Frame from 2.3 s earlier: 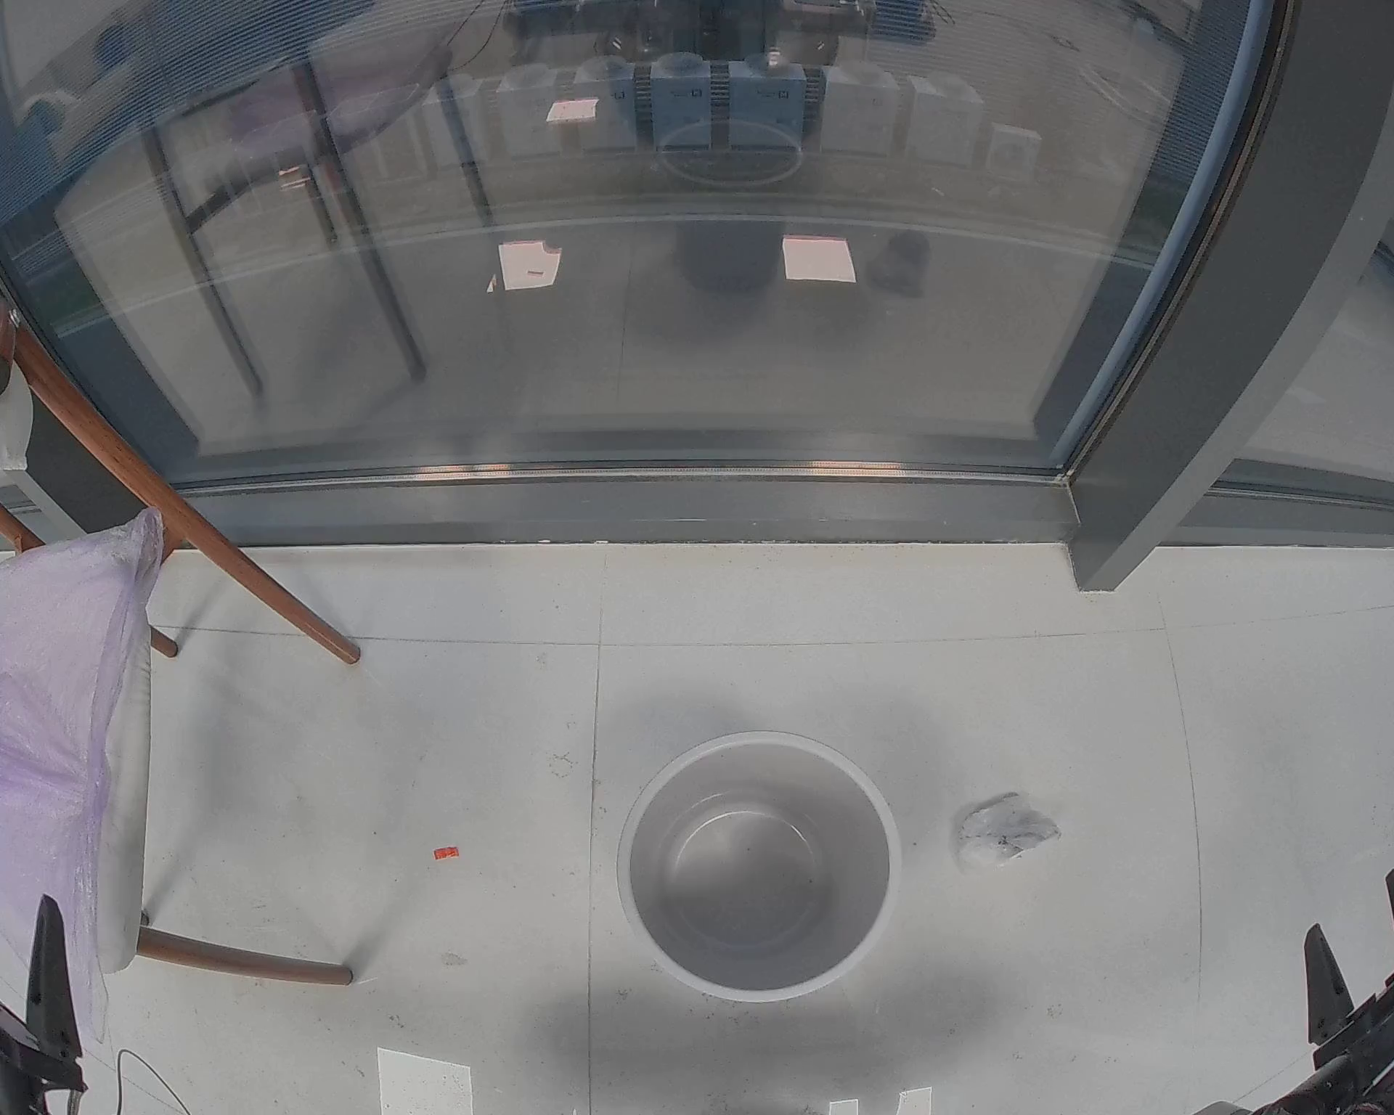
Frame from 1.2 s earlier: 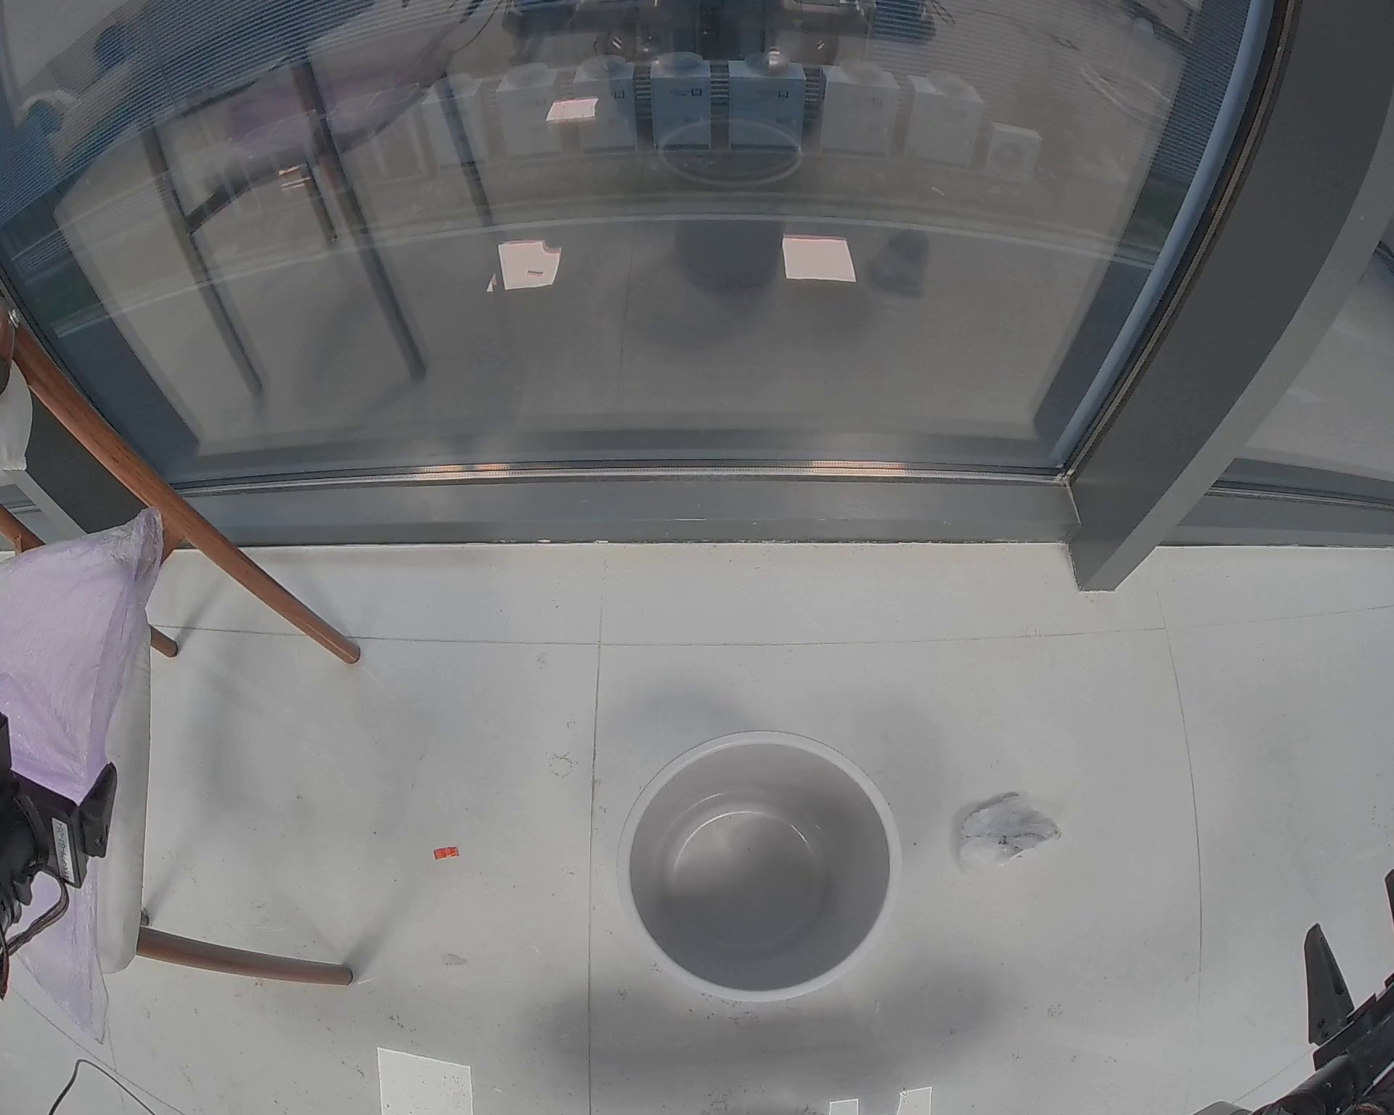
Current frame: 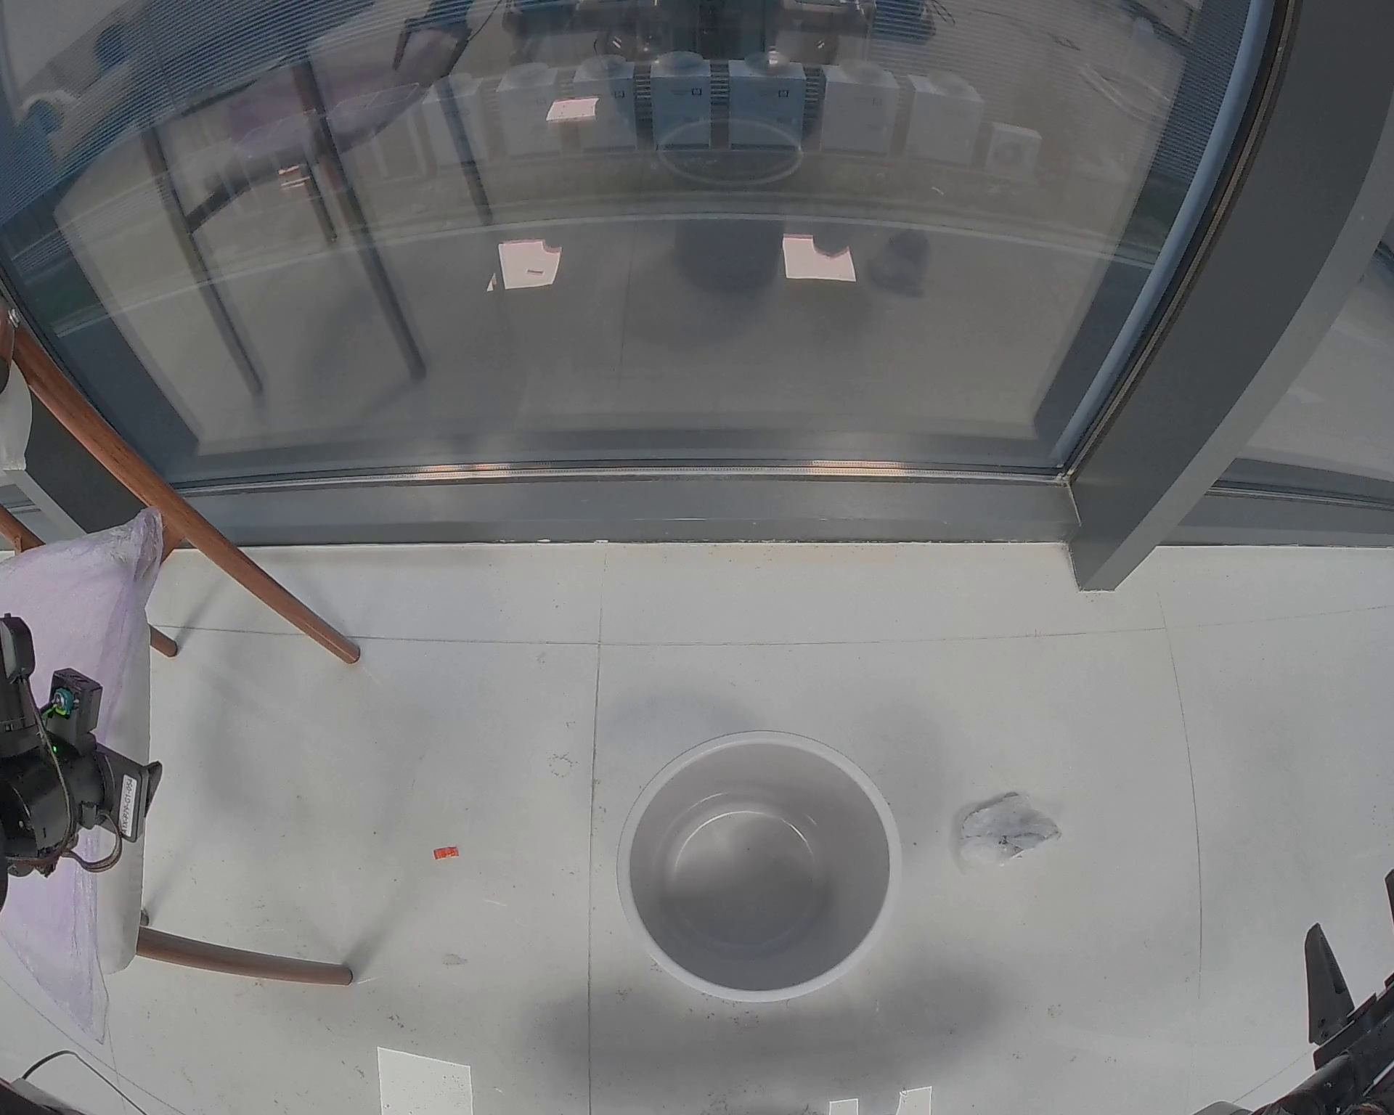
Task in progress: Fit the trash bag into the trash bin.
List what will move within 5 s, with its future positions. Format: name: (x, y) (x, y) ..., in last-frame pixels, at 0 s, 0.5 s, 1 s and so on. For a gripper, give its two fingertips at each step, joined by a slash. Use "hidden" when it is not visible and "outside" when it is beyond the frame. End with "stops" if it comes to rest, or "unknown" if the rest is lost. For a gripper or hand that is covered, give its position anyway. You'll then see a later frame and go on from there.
translucent purple trash bag: (55, 734) (69, 747) (99, 760) (222, 755) (473, 711) (690, 733) (786, 771) (872, 734) (873, 801) (824, 852) (796, 847)
robot's left gripper: (85, 733)/(155, 769) (121, 749)/(125, 751) (159, 775)/(163, 778) (294, 736)/(299, 741) (594, 805)/(599, 812) (777, 832)/(784, 839) (823, 828)/(830, 835) (889, 879)/(897, 887) (831, 890)/(838, 896) (825, 782)/(832, 786) (778, 828)/(785, 831)
robot's right gripper: (1316, 927)/(1388, 880) (1316, 927)/(1388, 881) (1316, 927)/(1388, 881) (1316, 927)/(1388, 881) (1316, 927)/(1388, 881) (1316, 927)/(1388, 881) (1316, 927)/(1388, 881) (1316, 927)/(1388, 881) (1316, 927)/(1388, 881) (1316, 927)/(1388, 881) (1367, 868)/outside

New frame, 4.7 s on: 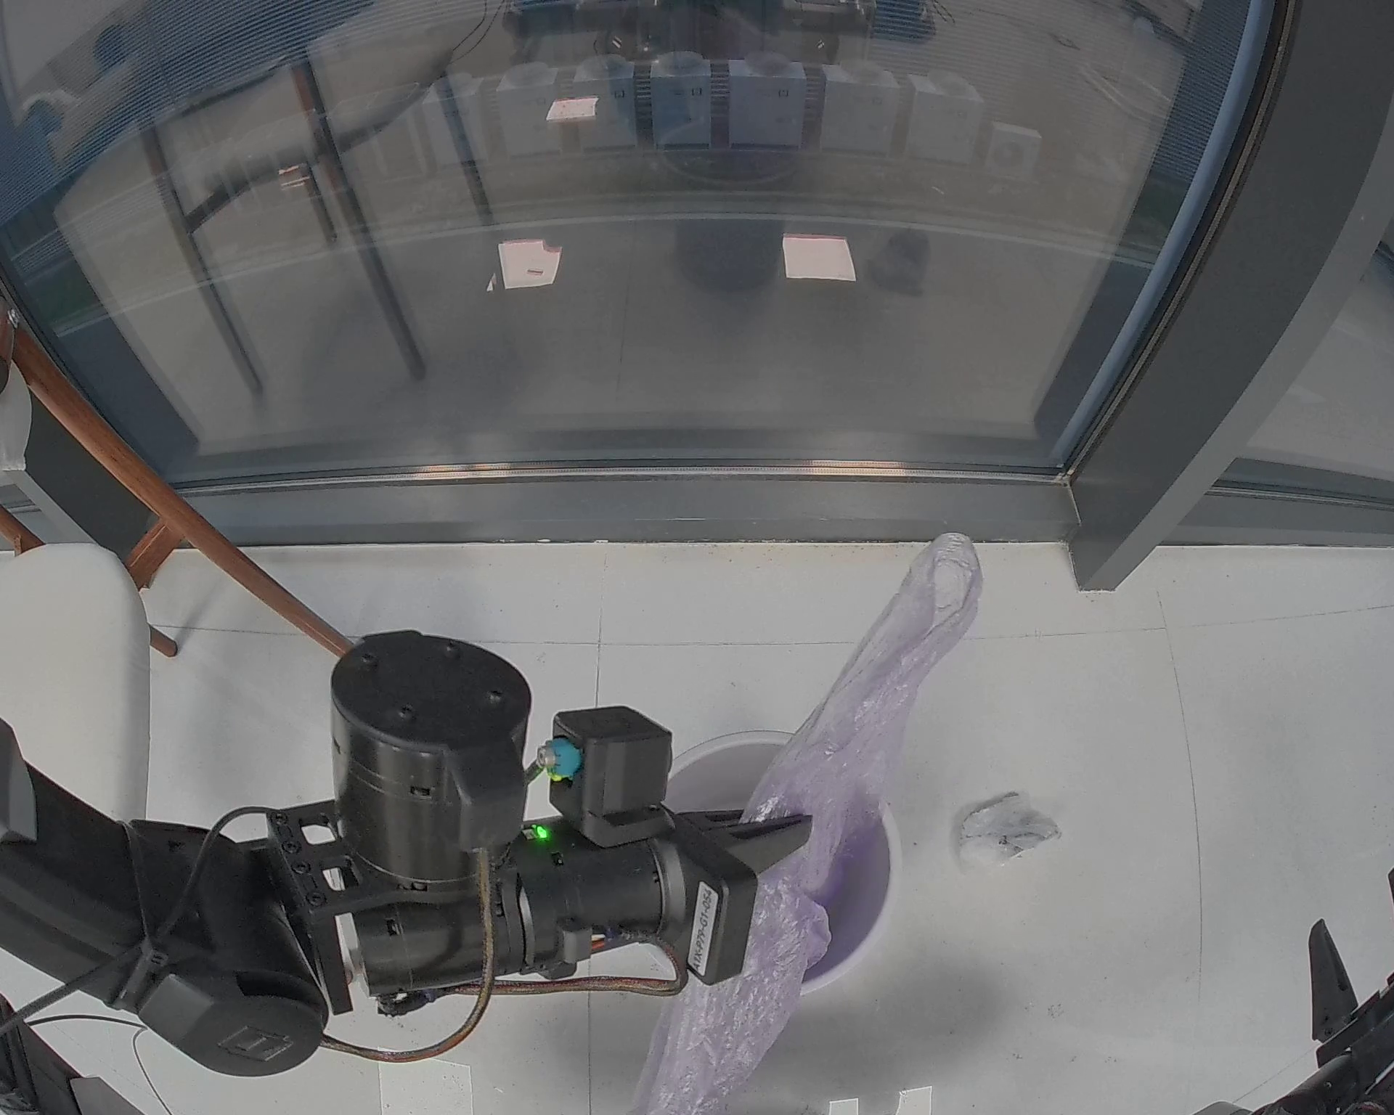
translucent purple trash bag: (806, 849) (790, 846) (790, 850) (791, 869) (784, 872) (784, 873) (784, 862) (798, 848) (762, 856) (731, 855) (726, 859)
robot's left gripper: (799, 823)/(805, 827) (771, 829)/(777, 833) (766, 836)/(773, 839) (778, 857)/(784, 860) (772, 861)/(778, 864) (768, 862)/(775, 865) (757, 849)/(764, 852) (733, 829)/(739, 832) (746, 789)/(753, 790) (675, 779)/(803, 779) (550, 818)/(656, 804)
robot's right gripper: (1319, 923)/(1391, 877) (1356, 818)/(1386, 788) (1112, 724)/(1165, 765) (806, 726)/(921, 773) (815, 768)/(931, 801) (820, 774)/(905, 796) (854, 758)/(859, 760) (812, 673)/(817, 675) (815, 713)/(820, 715) (825, 708)/(830, 710) (830, 716)/(836, 717)

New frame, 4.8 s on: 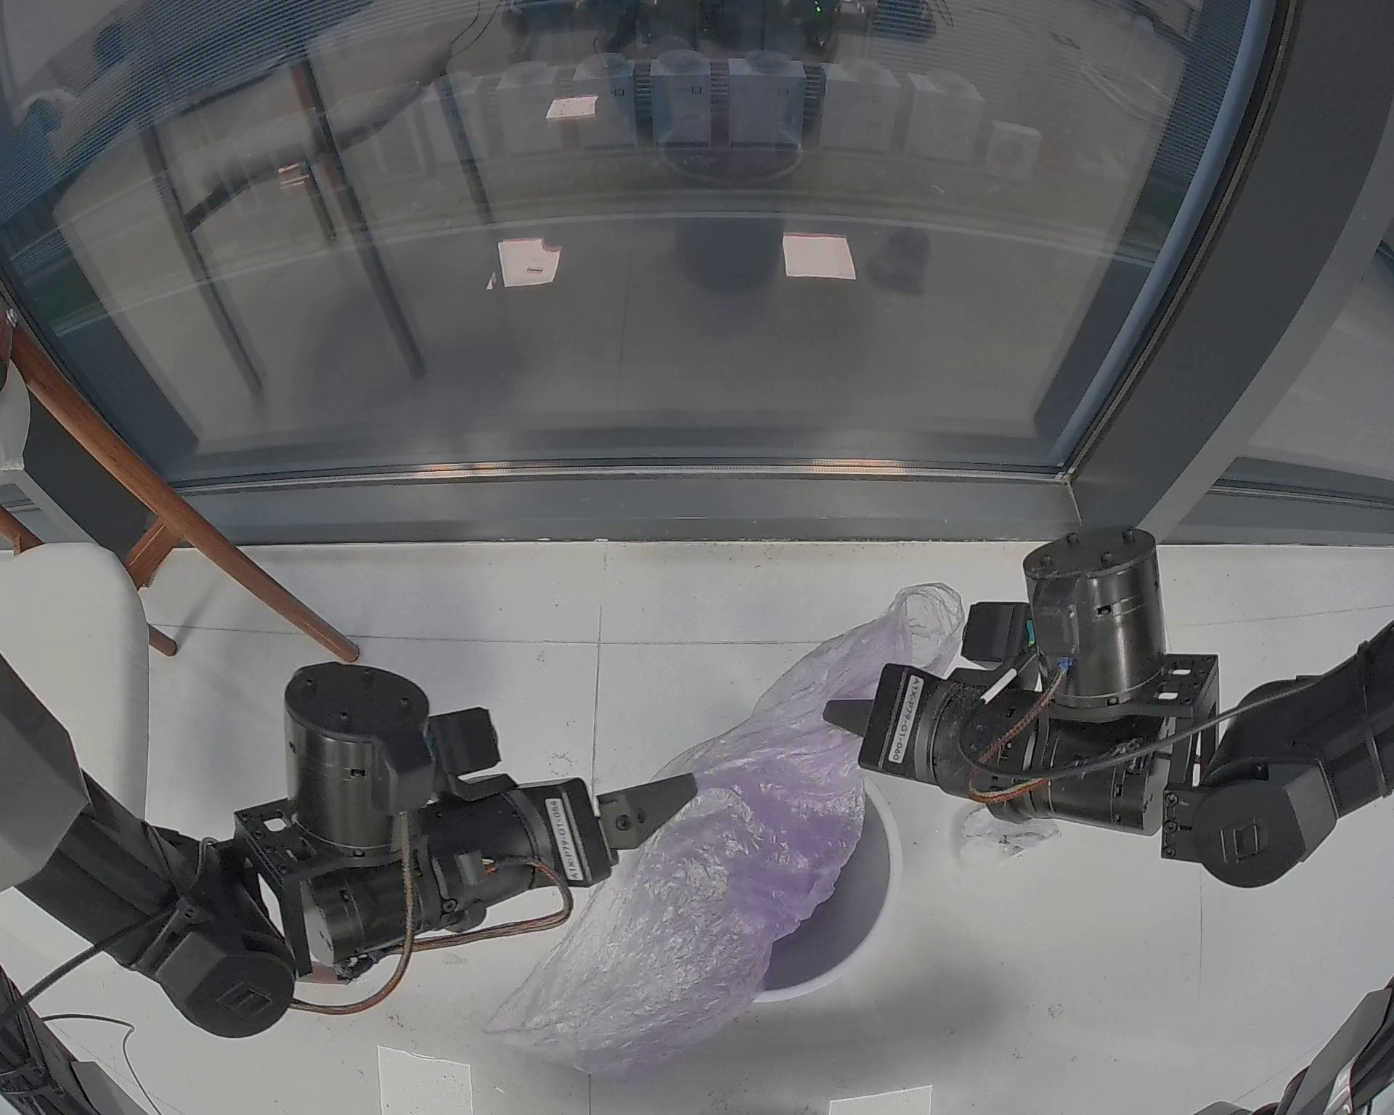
translucent purple trash bag: (725, 858) (727, 861) (729, 862) (732, 862) (734, 862) (735, 856) (732, 842) (727, 830) (717, 834) (706, 837) (700, 823)
robot's left gripper: (575, 800)/(687, 786) (533, 857)/(637, 850) (542, 874)/(648, 874) (581, 842)/(685, 838) (650, 849)/(655, 849) (658, 819)/(663, 818) (625, 797)/(630, 796) (630, 784)/(635, 783) (629, 780)/(634, 779) (625, 775)/(630, 774) (591, 749)/(596, 748)
robot's right gripper: (830, 713)/(835, 715) (831, 718)/(836, 720) (827, 719)/(832, 721) (826, 722)/(831, 724) (828, 756)/(834, 757) (825, 715)/(831, 717) (825, 686)/(851, 696) (793, 763)/(905, 813) (712, 716)/(828, 787) (718, 749)/(751, 768) (760, 786)/(766, 789)

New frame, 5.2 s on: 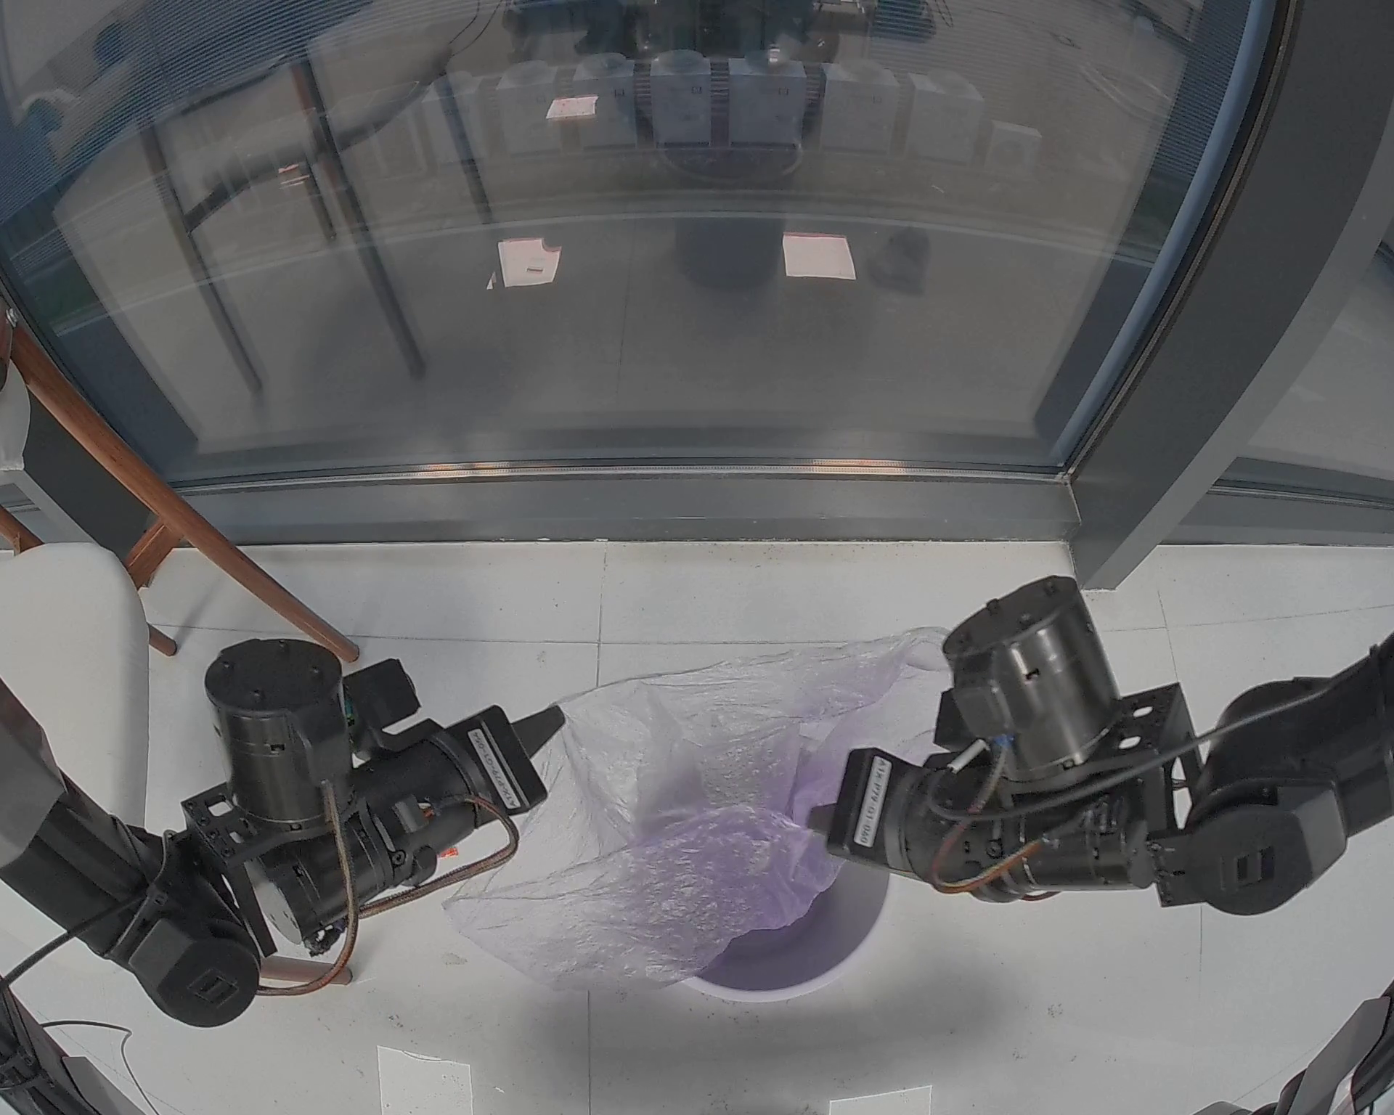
translucent purple trash bag: (699, 812) (734, 810) (730, 841) (741, 867) (743, 891) (758, 846) (760, 797) (745, 799) (743, 808) stops
robot's left gripper: (553, 720)/(558, 718) (498, 695)/(503, 693) (551, 679)/(556, 678) (565, 687)/(570, 686) (562, 697)/(567, 697) (563, 702)/(568, 701) (579, 684)/(584, 682) (558, 702)/(562, 701) (577, 740)/(582, 739) (576, 748)/(581, 746) (574, 757)/(579, 755)
robot's right gripper: (815, 822)/(821, 825) (963, 813)/(969, 813) (974, 786)/(983, 785) (939, 881)/(1034, 863) (851, 843)/(942, 835) (917, 744)/(922, 744) (880, 694)/(885, 694) (902, 703)/(906, 704) (867, 694)/(937, 715) (905, 698)/(969, 747) (868, 725)/(944, 772)

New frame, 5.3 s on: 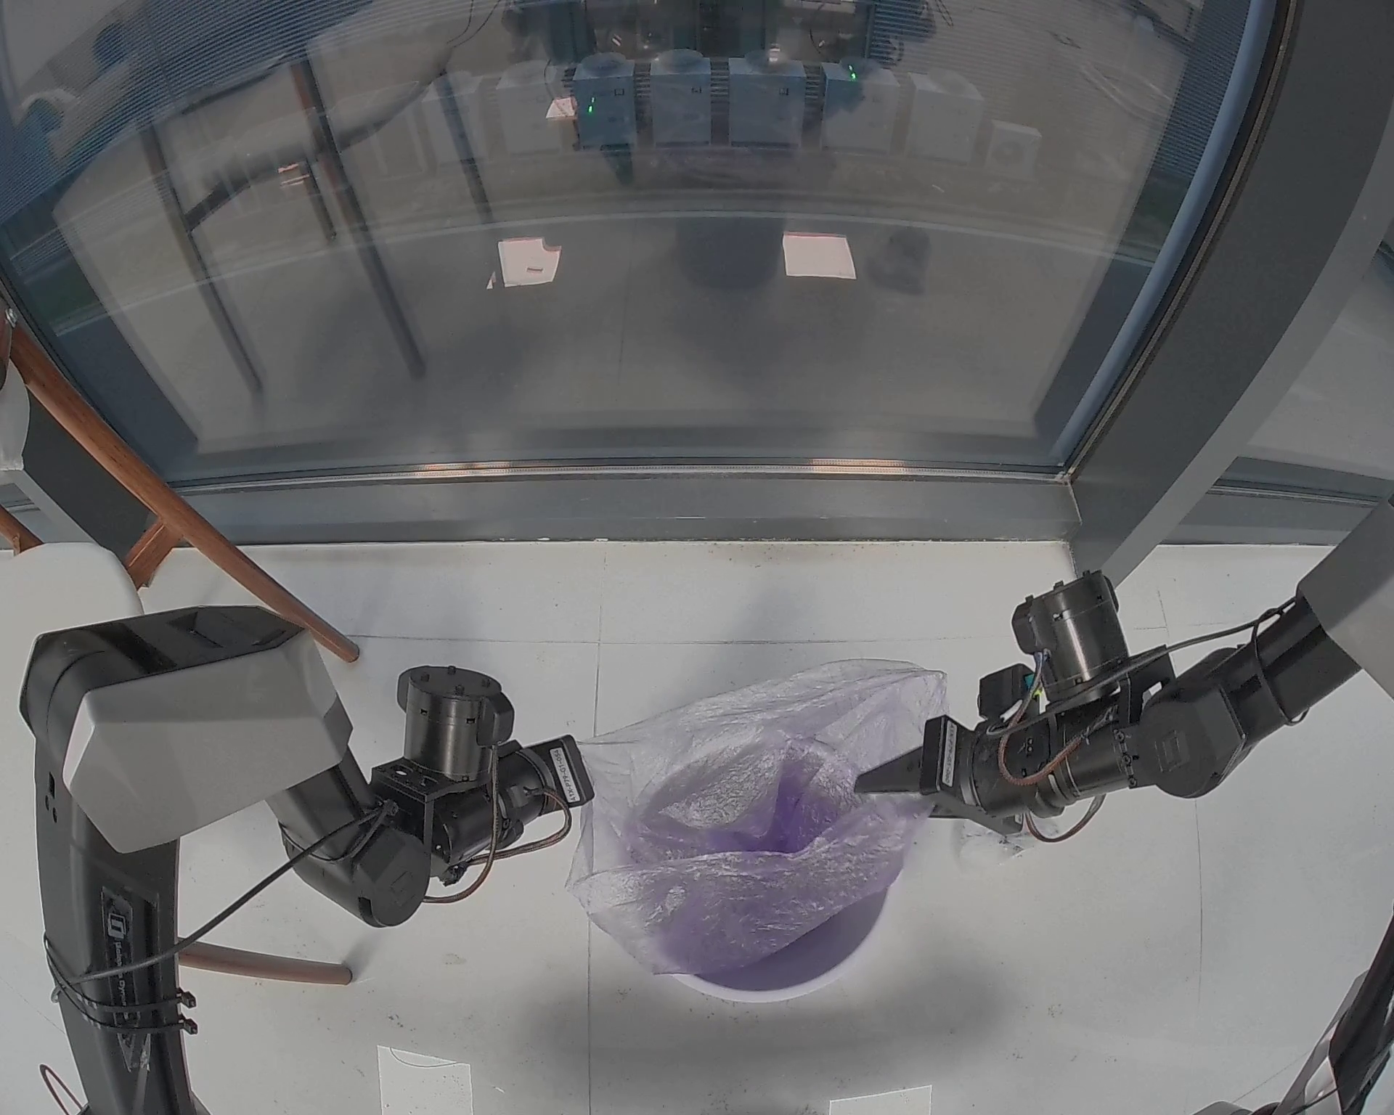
translucent purple trash bag: (752, 812) (754, 815) (756, 820) (762, 826) (772, 854) (777, 897) (778, 907) (781, 901) (774, 893) stops
robot's left gripper: (571, 759)/(576, 757) (516, 741)/(594, 722) (505, 852)/(579, 784) (610, 871)/(678, 802) (635, 963)/(639, 960) (592, 1031)/(597, 1030) (585, 1021)/(591, 1021) (567, 999)/(572, 1000) (570, 962)/(586, 962) (507, 959)/(619, 961) (521, 951)/(636, 956)
robot's right gripper: (859, 791)/(902, 810) (881, 829)/(885, 831) (879, 845)/(885, 846) (882, 856)/(887, 857) (926, 916)/(931, 917) (929, 934)/(935, 933) (934, 945)/(938, 945) (949, 928)/(954, 927) (936, 903)/(949, 902) (913, 916)/(998, 904) (921, 919)/(1007, 901)

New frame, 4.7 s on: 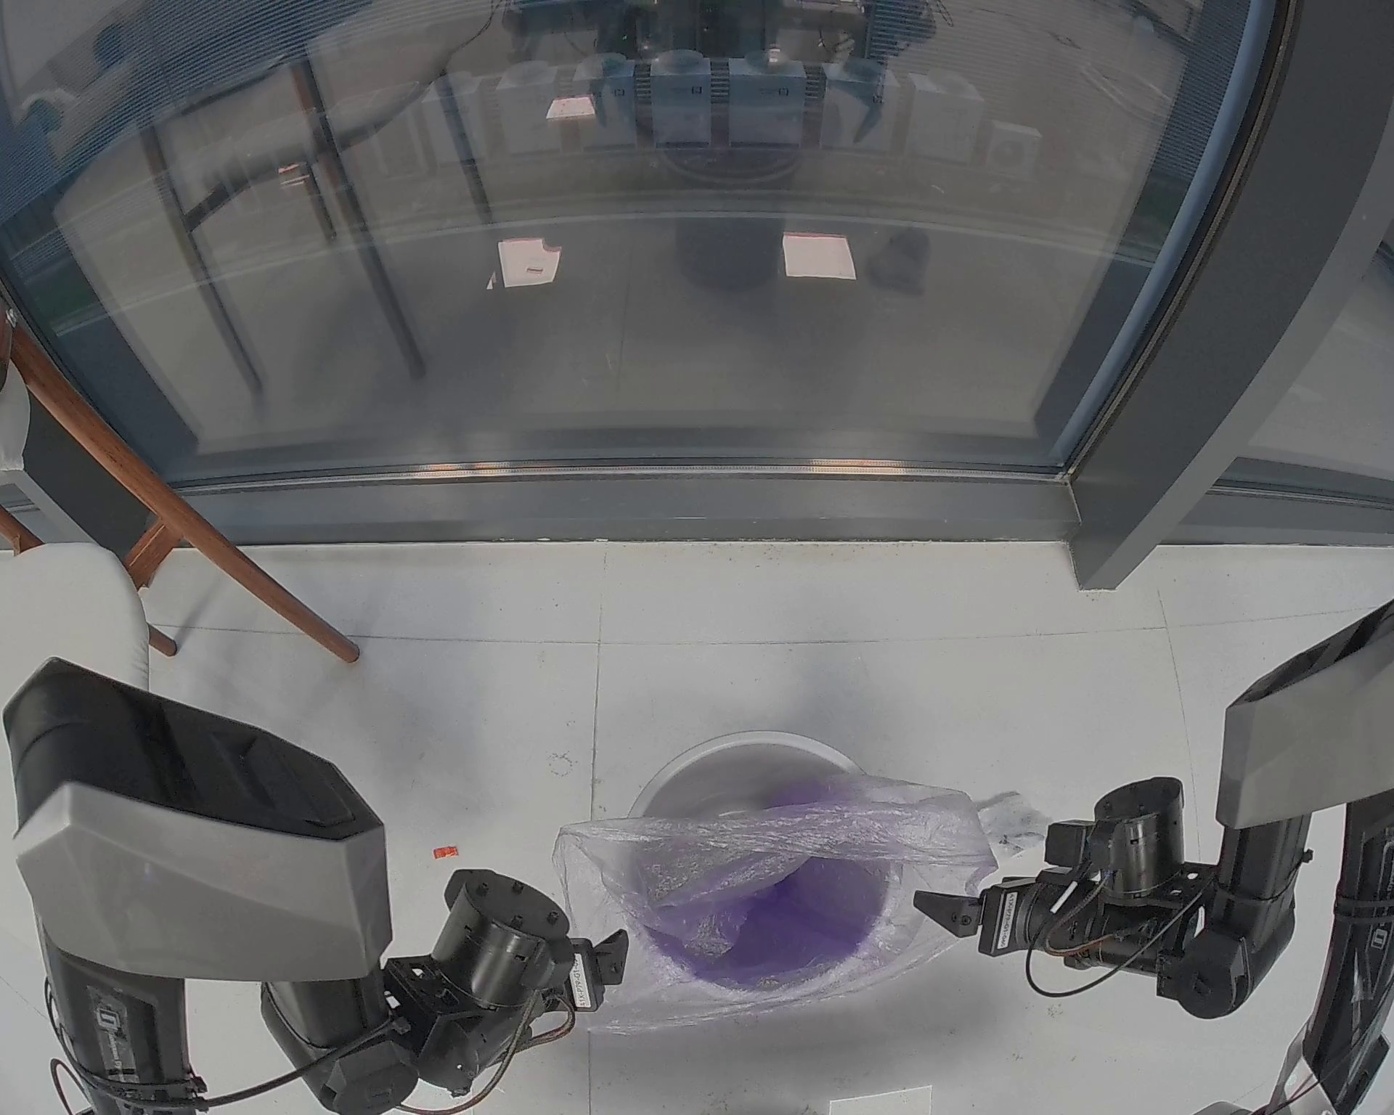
translucent purple trash bag: (767, 899) (764, 899) (773, 893) (771, 885) (769, 878) (767, 881) (767, 880) (767, 869) (767, 856) stops
robot's left gripper: (503, 940)/(615, 939) (540, 983)/(660, 1003) (609, 910)/(734, 923) (581, 796)/(693, 785) (553, 764)/(658, 746) (588, 803)/(698, 812) (631, 834)/(678, 843) (624, 838)/(628, 839) (614, 767)/(619, 767) (597, 710)/(601, 710) (587, 744)/(591, 743)
robot's right gripper: (922, 900)/(1007, 888) (900, 940)/(988, 919) (848, 858)/(936, 848) (843, 725)/(925, 731) (874, 680)/(878, 680) (859, 683)/(864, 684) (851, 686)/(855, 687) (841, 684)/(846, 684) (838, 666)/(843, 667) (844, 629)/(848, 630) (829, 647)/(833, 648)

